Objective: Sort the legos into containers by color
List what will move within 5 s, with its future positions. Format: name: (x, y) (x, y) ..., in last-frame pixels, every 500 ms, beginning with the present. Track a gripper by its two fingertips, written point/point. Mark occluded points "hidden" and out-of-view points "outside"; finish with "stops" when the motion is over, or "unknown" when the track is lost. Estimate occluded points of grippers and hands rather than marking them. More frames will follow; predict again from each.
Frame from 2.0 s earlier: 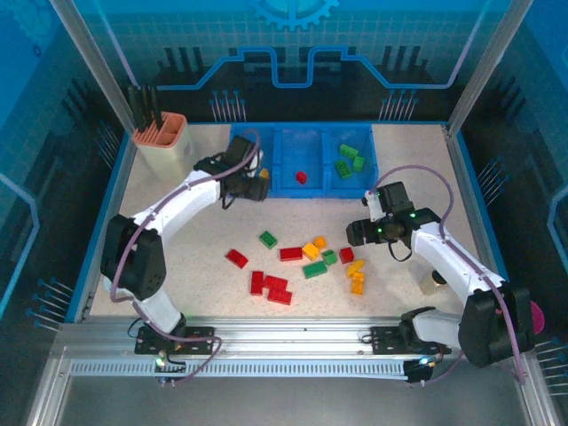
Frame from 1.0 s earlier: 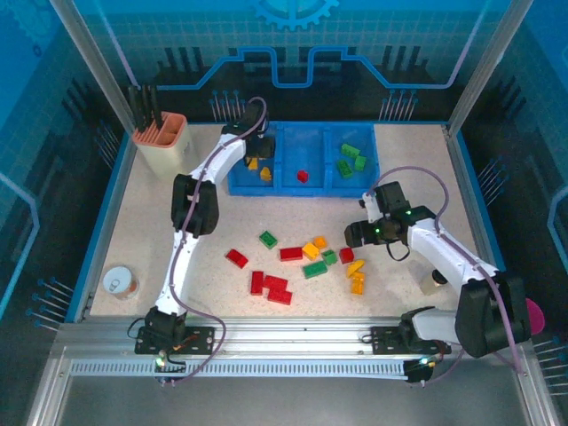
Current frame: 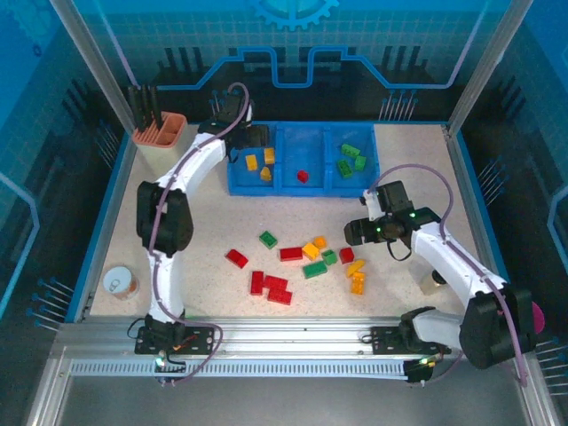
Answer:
yellow lego brick: (358, 283) (358, 283) (358, 283) (358, 283) (358, 283) (358, 281) (348, 279) (332, 277) (329, 276) (330, 276) hidden
long curved yellow lego: (355, 267) (355, 267) (355, 267) (355, 267) hidden (360, 267) hidden hidden hidden hidden (335, 264)
long green lego brick: (314, 269) (314, 269) (314, 269) (314, 269) (314, 269) (314, 269) (310, 269) (302, 270) stops
robot's left gripper: (241, 137)/(262, 136) (272, 167)/(294, 176) (325, 248)/(341, 264) (337, 267)/(353, 280) (346, 270)/(362, 283) (352, 272)/(361, 278) (339, 269)/(348, 275) (320, 266)/(335, 275) (321, 262)/(338, 272) (322, 263)/(338, 272) (321, 270)/(335, 277)
robot's right gripper: (350, 234)/(374, 229) (359, 225)/(387, 221) (386, 210)/(418, 212) (390, 210)/(421, 214) (387, 208)/(416, 212) (384, 211)/(413, 215) (383, 212)/(412, 215) stops

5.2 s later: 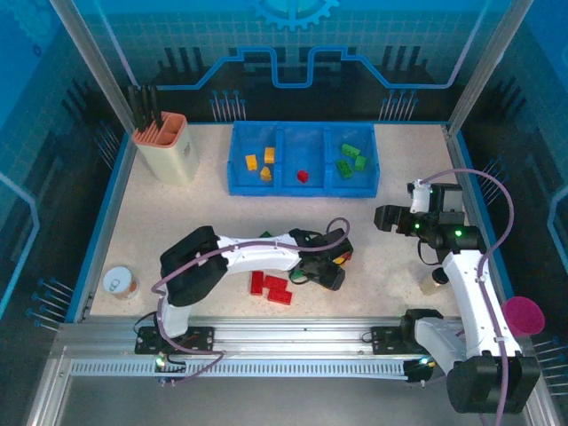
robot's left gripper: (320, 274)/(335, 282) (322, 280)/(335, 286) (324, 279)/(330, 283) (306, 240)/(312, 243) (249, 156)/(256, 156) (253, 148)/(259, 148) (250, 155)/(263, 155) (250, 146)/(264, 148) (301, 230)/(312, 244) (330, 262)/(337, 280) (338, 257)/(344, 275)

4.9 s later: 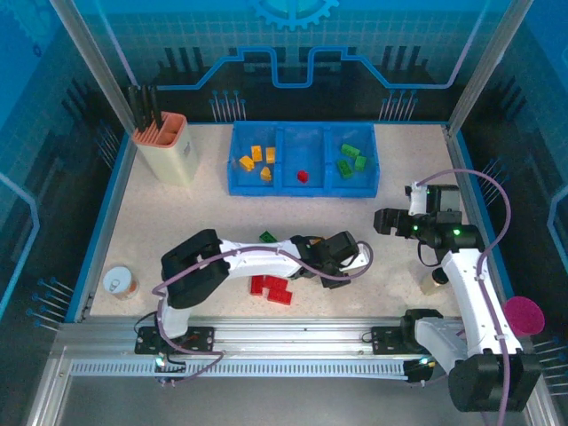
long curved yellow lego: hidden hidden hidden hidden (256, 169) (256, 169) (253, 172) (246, 177) stops
robot's left gripper: (337, 258)/(343, 276) (339, 258)/(344, 272) (338, 262)/(341, 271) (310, 214)/(317, 221) (248, 158)/(257, 159) (255, 158)/(263, 158) (254, 159)/(267, 159) (248, 142)/(264, 142) (229, 145)/(250, 146) (199, 173)/(228, 176) (188, 189)/(220, 194)
robot's right gripper: (379, 218)/(409, 220) (378, 219)/(408, 221) (378, 219)/(408, 221) (376, 217)/(406, 219) (355, 229)/(383, 229) (345, 241)/(371, 243) (341, 241)/(365, 245) (342, 246)/(359, 248) (343, 222)/(352, 222) (304, 154)/(313, 151) (291, 163)/(298, 159)

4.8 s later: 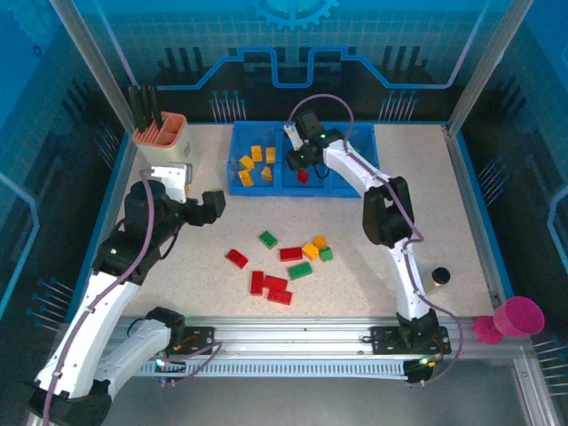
long red lego brick: (237, 258) (237, 258) (237, 258) (237, 258) (237, 258) (254, 238) (271, 217) (293, 187) (295, 172) hidden (314, 164)
robot's left gripper: (188, 187)/(219, 191) (189, 191)/(221, 196) (186, 191)/(219, 195) (181, 191)/(215, 195) (173, 194)/(208, 198) (172, 195)/(208, 198) (169, 194)/(205, 196) (170, 195)/(206, 198) (175, 194)/(211, 198) stops
robot's right gripper: (292, 163)/(299, 160) (291, 160)/(300, 156) (290, 162)/(304, 155) (264, 187)/(280, 173) (230, 262)/(247, 243) (229, 264)/(245, 247) (245, 256)/(252, 249) (288, 185)/(296, 181) (292, 167)/(299, 162) (296, 158)/(308, 150) (297, 163)/(312, 153)

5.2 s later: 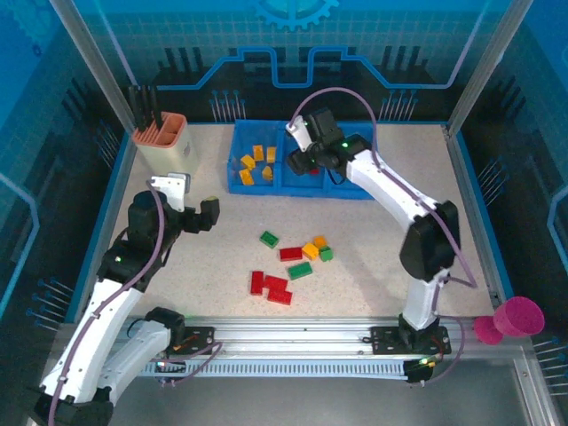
long red lego brick: (291, 254) (291, 254) (291, 254) (291, 253) (293, 236) (304, 174) (300, 165) (296, 169) stops
robot's right gripper: (293, 162)/(309, 150) (285, 242)/(287, 219) (286, 260)/(284, 238) (288, 259)/(285, 243) (289, 251)/(288, 243) (301, 169)/(303, 160) (298, 170)/(301, 162) (298, 172)/(302, 160) (295, 189)/(301, 169) (295, 292)/(301, 270) (296, 315)/(302, 292)

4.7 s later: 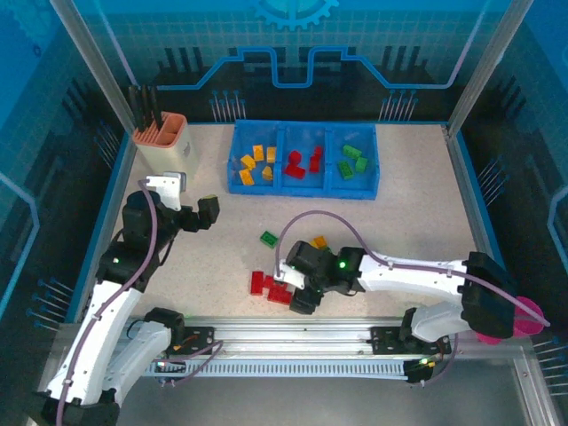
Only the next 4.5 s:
long red lego brick: (280, 296) (280, 296) (277, 297) (274, 299) (274, 300) (275, 283) (290, 213) (299, 159) (298, 150) (298, 155)
long red lego brick: (275, 283) (275, 283) (275, 283) hidden hidden hidden hidden (278, 261) stops
robot's right gripper: (295, 303)/(301, 279) (290, 313)/(296, 290) (286, 315)/(292, 292) (285, 313)/(288, 297) (280, 313)/(286, 296) (278, 300)/(282, 291) (301, 232)/(307, 226) (303, 160)/(309, 155) (298, 159)/(304, 153) (297, 163)/(307, 153)

